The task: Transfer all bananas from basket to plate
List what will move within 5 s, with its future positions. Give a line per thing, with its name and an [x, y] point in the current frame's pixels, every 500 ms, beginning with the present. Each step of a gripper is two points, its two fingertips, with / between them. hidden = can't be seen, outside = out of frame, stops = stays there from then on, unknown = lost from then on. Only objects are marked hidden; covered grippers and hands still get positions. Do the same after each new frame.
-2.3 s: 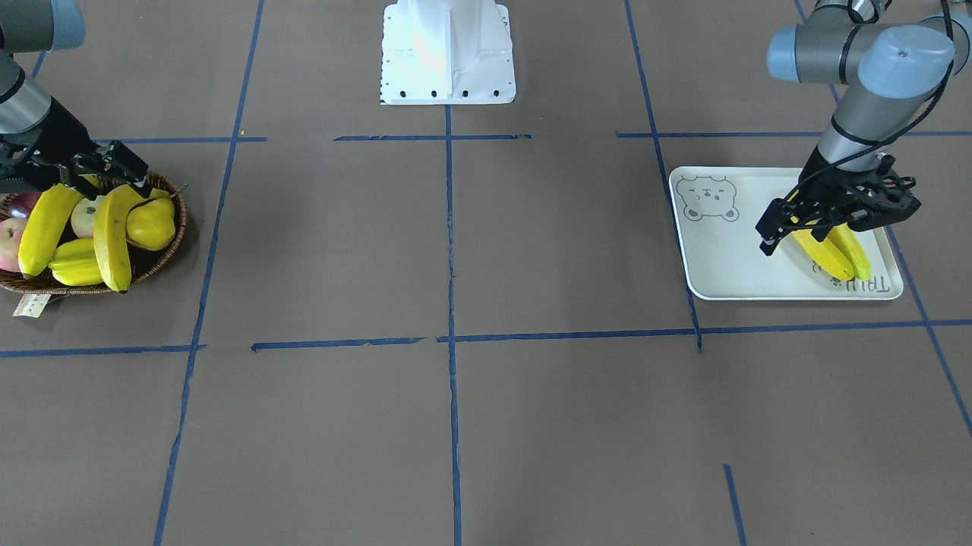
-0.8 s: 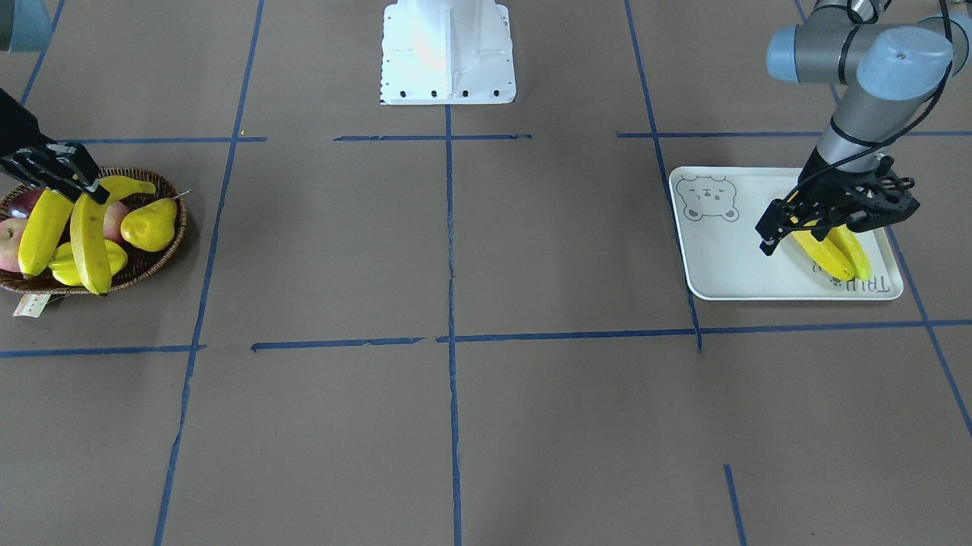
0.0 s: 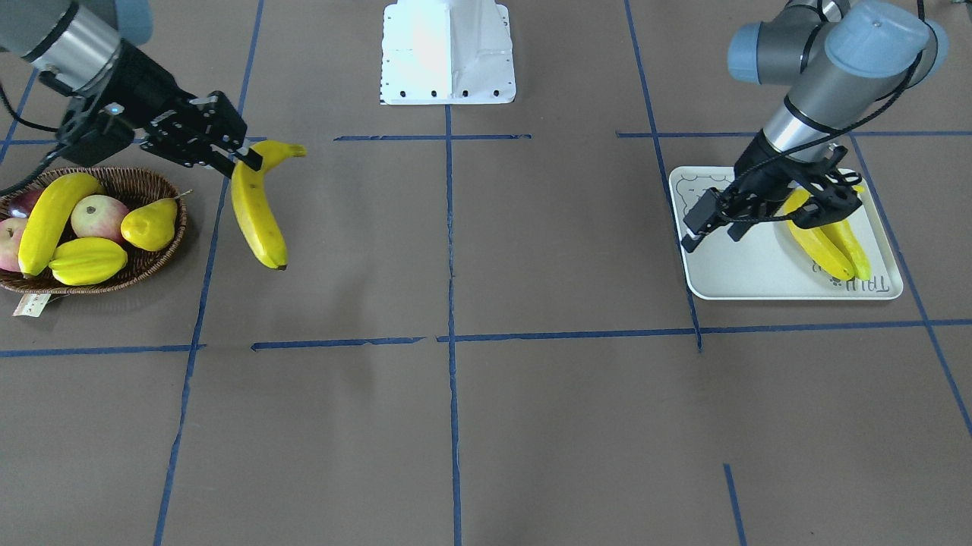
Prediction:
yellow banana: [257, 200] [346, 178] [433, 156] [440, 155] [446, 155] [448, 156] [450, 157] [503, 167] [604, 186] [704, 205] [766, 221]
robot's left gripper: [733, 239]/[690, 249] [584, 188]/[545, 192] [507, 153]/[465, 154] [478, 157]/[434, 158] [464, 159]/[423, 160] [448, 166]/[431, 167] [449, 168]/[434, 168] [493, 194]/[478, 197] [652, 221]/[636, 225] [753, 226]/[737, 231] [773, 235]/[758, 241]
robot's right gripper: [259, 166]/[239, 174] [379, 142]/[359, 153] [429, 121]/[410, 133] [438, 116]/[419, 128] [438, 114]/[418, 126] [435, 114]/[416, 127] [441, 103]/[406, 127] [438, 88]/[393, 119] [414, 99]/[368, 129] [407, 109]/[361, 136] [406, 113]/[359, 139]

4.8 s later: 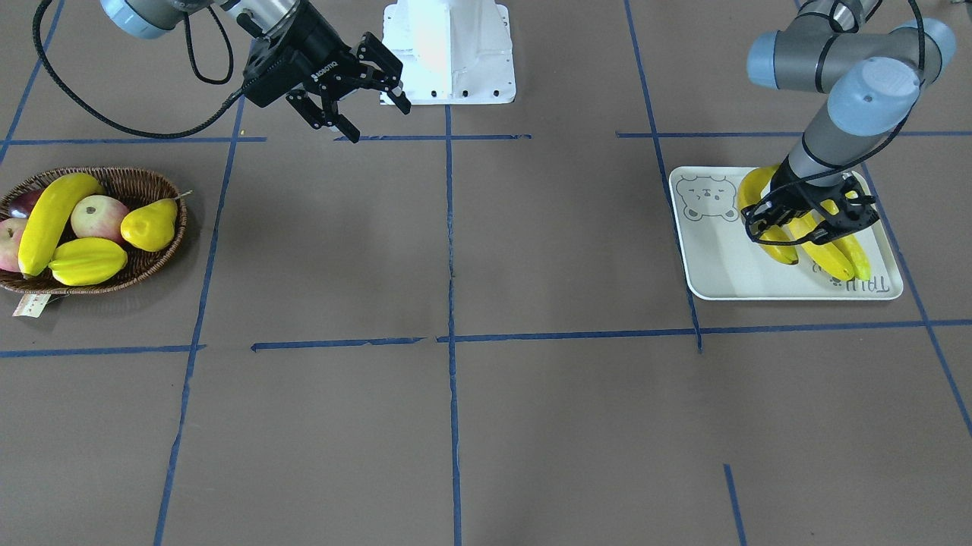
yellow banana: [762, 215] [771, 228] [778, 237] stops
yellow banana: [49, 220] [49, 220] [49, 220] [49, 220] [49, 220] [49, 220] [47, 220] [32, 221] [16, 221] [64, 221] [166, 219]
robot's left gripper: [768, 231]/[752, 236] [780, 240]/[764, 247] [793, 238]/[748, 254] [767, 237]/[720, 248] [752, 235]/[704, 246] [739, 232]/[693, 245] [736, 231]/[690, 243] [736, 230]/[689, 243] [735, 230]/[689, 243] [734, 229]/[688, 242] [716, 227]/[669, 238]
robot's right gripper: [406, 111]/[360, 138] [406, 114]/[359, 139] [401, 118]/[353, 143] [333, 145]/[282, 159] [189, 146]/[133, 152] [103, 164]/[42, 160] [90, 183]/[30, 177] [89, 192]/[32, 185] [62, 198]/[35, 194] [9, 185]/outside [131, 191]/[108, 198]

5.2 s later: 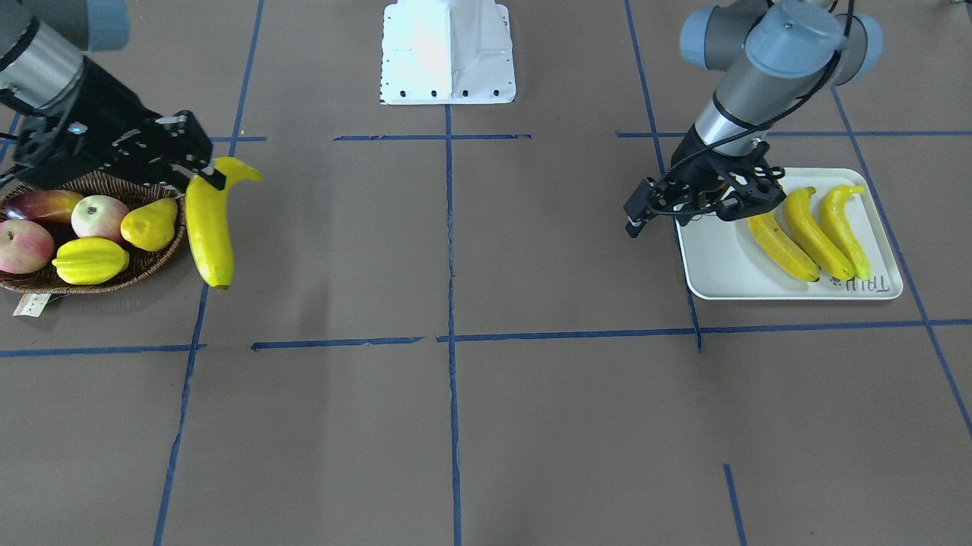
yellow banana: [210, 218] [294, 192] [379, 166] [448, 144] [451, 144] [455, 147] [520, 162] [618, 184] [717, 206] [731, 219] [728, 230]
robot's left gripper: [682, 224]/[636, 234] [585, 196]/[545, 198] [519, 167]/[479, 161] [480, 167]/[438, 161] [463, 164]/[423, 158] [451, 170]/[434, 167] [469, 184]/[452, 182] [601, 226]/[586, 231] [724, 231]/[709, 237] [755, 242]/[739, 249] [747, 243]/[727, 252]
robot's right gripper: [220, 186]/[198, 194] [391, 147]/[372, 157] [450, 113]/[432, 125] [456, 108]/[438, 120] [457, 107]/[438, 120] [458, 105]/[438, 119] [464, 86]/[420, 119] [453, 92]/[408, 123] [429, 117]/[384, 143] [419, 125]/[374, 149] [413, 131]/[367, 153]

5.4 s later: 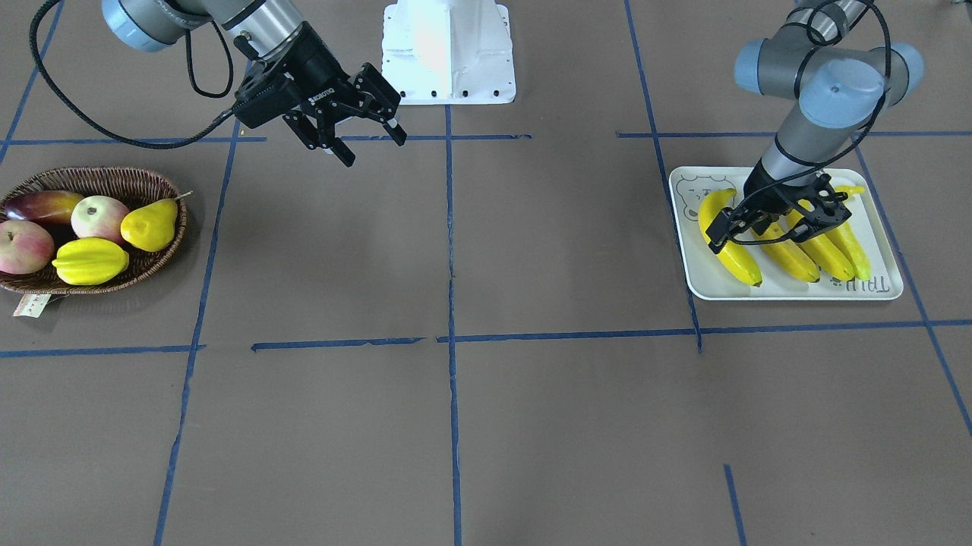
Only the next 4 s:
robot's left gripper: [754, 234]/[715, 249] [795, 223]/[747, 234] [948, 208]/[882, 211] outside stops
robot's right gripper: [401, 142]/[354, 162] [303, 173]/[243, 185] [71, 192]/outside outside outside outside outside outside outside

